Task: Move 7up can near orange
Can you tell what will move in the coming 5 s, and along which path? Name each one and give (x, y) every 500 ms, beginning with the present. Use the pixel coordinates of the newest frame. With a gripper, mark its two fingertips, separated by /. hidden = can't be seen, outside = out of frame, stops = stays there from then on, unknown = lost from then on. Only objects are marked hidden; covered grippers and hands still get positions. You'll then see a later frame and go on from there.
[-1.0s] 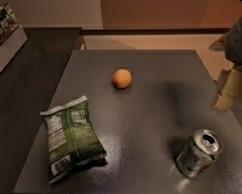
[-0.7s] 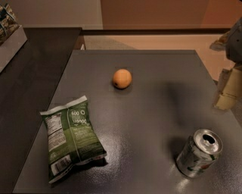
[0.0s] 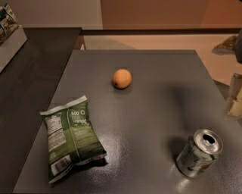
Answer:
silver 7up can: (199, 153) (199, 153) (199, 153) (199, 153) (199, 153) (199, 153) (197, 152) (194, 149) (192, 148) (181, 133) (166, 109)
robot gripper: (213, 51)/(228, 117) (219, 60)/(238, 131) (218, 74)/(240, 151) (213, 90)/(240, 172) (204, 106)/(237, 189) (196, 109)/(231, 192) (189, 117)/(216, 184) (182, 127)/(198, 172) (178, 131)/(189, 166) (169, 116)/(177, 150) (158, 93)/(161, 124)

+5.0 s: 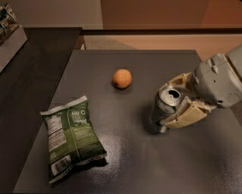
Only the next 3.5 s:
silver 7up can: (166, 109) (162, 95) (158, 81) (154, 71) (149, 72) (145, 75) (147, 78) (149, 80)
robot gripper: (158, 93)/(161, 124) (156, 81)/(156, 108) (154, 69)/(151, 91) (151, 61)/(146, 80) (147, 61)/(141, 80) (143, 63)/(138, 81) (145, 59)/(138, 88) (148, 53)/(140, 94)

